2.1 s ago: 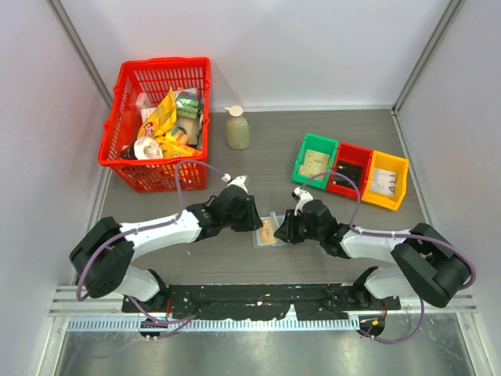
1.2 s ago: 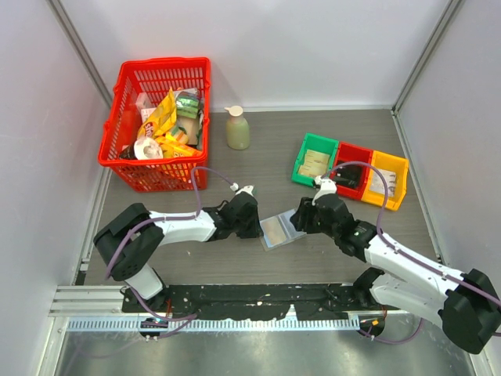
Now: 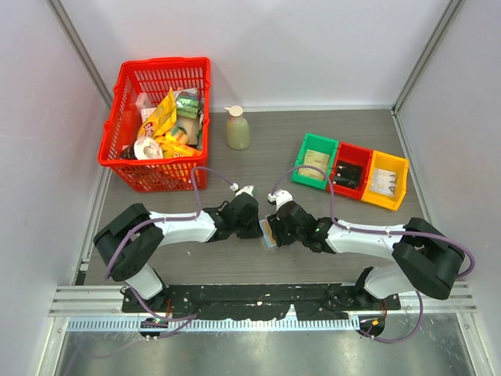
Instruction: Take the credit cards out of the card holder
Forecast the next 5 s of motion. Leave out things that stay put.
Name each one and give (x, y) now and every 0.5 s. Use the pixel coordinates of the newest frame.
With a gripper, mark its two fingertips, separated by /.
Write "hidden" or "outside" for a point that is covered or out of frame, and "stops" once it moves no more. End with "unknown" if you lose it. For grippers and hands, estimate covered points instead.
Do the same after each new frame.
robot's left gripper: (261, 233)/(262, 233) (262, 228)/(265, 228) (269, 224)/(269, 224) (278, 221)/(278, 221) (292, 220)/(293, 220) (271, 198)/(272, 198) (267, 227)/(268, 227) (262, 238)/(262, 238) stops
robot's right gripper: (274, 236)/(283, 231) (276, 233)/(281, 232) (275, 235)/(280, 234) (280, 220)/(292, 217) (285, 216)/(293, 214) (277, 226)/(283, 225) (277, 228)/(282, 229) (275, 231)/(278, 231) (275, 233)/(278, 233) (276, 233)/(276, 233) (280, 232)/(280, 232)

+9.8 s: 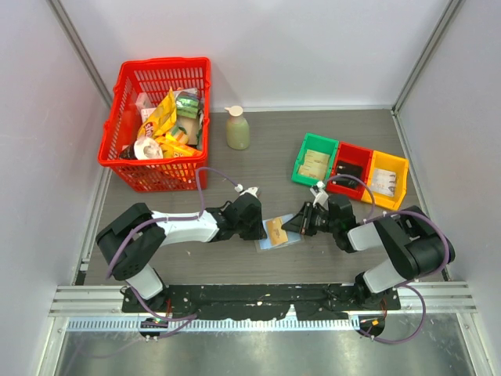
gold credit card: (276, 231) (276, 231) (286, 225) (299, 208) (296, 214) (298, 218) (297, 188) (307, 162) stops
robot's left gripper: (265, 236)/(265, 236) (265, 236)/(265, 236) (265, 236)/(265, 236) (242, 222)/(261, 223) (262, 198)/(279, 216) (289, 217)/(290, 219) (286, 190)/(286, 190) (308, 163)/(308, 163) (309, 164)/(320, 164) (287, 152)/(304, 152) (248, 205)/(264, 206)
robot's right gripper: (282, 227)/(283, 227) (280, 228)/(281, 229) (290, 222)/(290, 222) (302, 205)/(302, 205) (299, 210)/(299, 210) (298, 218)/(298, 217) (306, 203)/(323, 194) (324, 196)/(346, 195) (324, 196)/(345, 195) (315, 197)/(335, 197) (288, 213)/(304, 212)

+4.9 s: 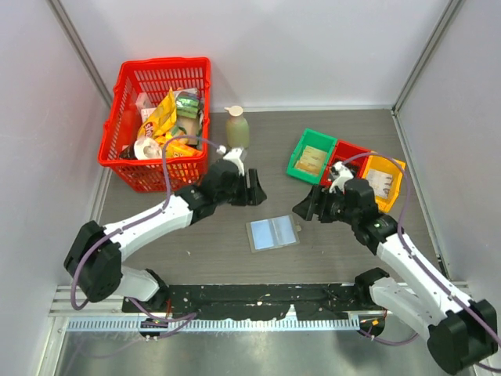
robot's left gripper: (250, 196)/(266, 196) (254, 228)/(259, 229) (258, 236)/(259, 236) (261, 236)/(262, 236) (253, 237)/(254, 237) (252, 236)/(255, 236) (252, 238)/(253, 238) (253, 238)/(253, 238) (250, 240)/(251, 240) (260, 229)/(261, 229) (261, 236)/(261, 236)
robot's right gripper: (293, 209)/(310, 209) (275, 227)/(289, 225) (280, 228)/(291, 227) (272, 224)/(277, 224) (262, 228)/(267, 227) (272, 224)/(286, 222) (274, 228)/(286, 226) (270, 224)/(277, 223) (254, 235)/(262, 233) (269, 228)/(275, 228) (272, 234)/(276, 235)

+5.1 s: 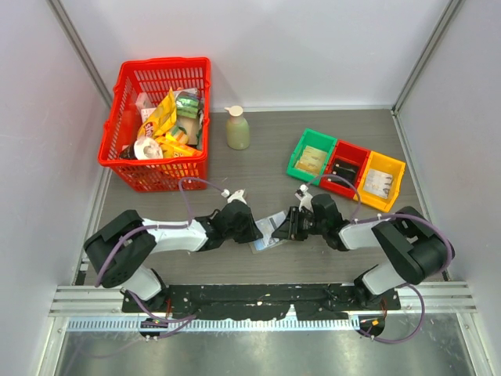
silver credit card: (265, 232) (269, 230) (281, 220) (289, 206) (284, 211) (280, 215) (275, 203) (280, 192) (284, 186) (319, 182) (374, 180)
robot's left gripper: (262, 236)/(262, 236) (261, 236)/(261, 236) (261, 236)/(261, 236) (253, 207)/(270, 210) (268, 191)/(276, 204) (278, 210)/(278, 210) (268, 197)/(268, 197) (271, 187)/(271, 187) (267, 186)/(271, 190) (203, 164)/(226, 164) (176, 188)/(204, 191)
robot's right gripper: (273, 235)/(275, 236) (277, 233)/(277, 233) (288, 223)/(288, 223) (298, 210)/(298, 210) (295, 214)/(295, 213) (291, 218)/(292, 218) (284, 212)/(290, 204) (285, 199)/(288, 193) (287, 195)/(287, 195) (315, 184)/(315, 184) (378, 182)/(378, 182)

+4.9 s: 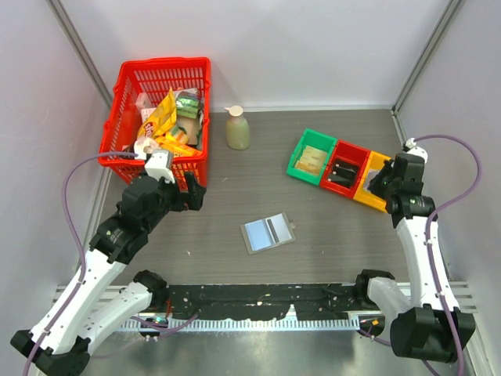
robot's left gripper: (177, 186)/(205, 188) (167, 190)/(197, 192) (167, 191)/(196, 193) (179, 191)/(206, 196) (207, 202)/(230, 205) (235, 222)/(256, 223) (248, 230)/(256, 230) (254, 235)/(256, 235) (251, 238)/(252, 238) stops
robot's right gripper: (373, 182)/(373, 182) (380, 183)/(380, 183) (372, 186)/(374, 188) (380, 177)/(394, 188) (300, 200)/(315, 201) (276, 228)/(289, 226) (279, 235)/(291, 232) (277, 235)/(286, 233) (268, 236)/(276, 233) (270, 232)/(282, 228) (272, 234)/(284, 230)

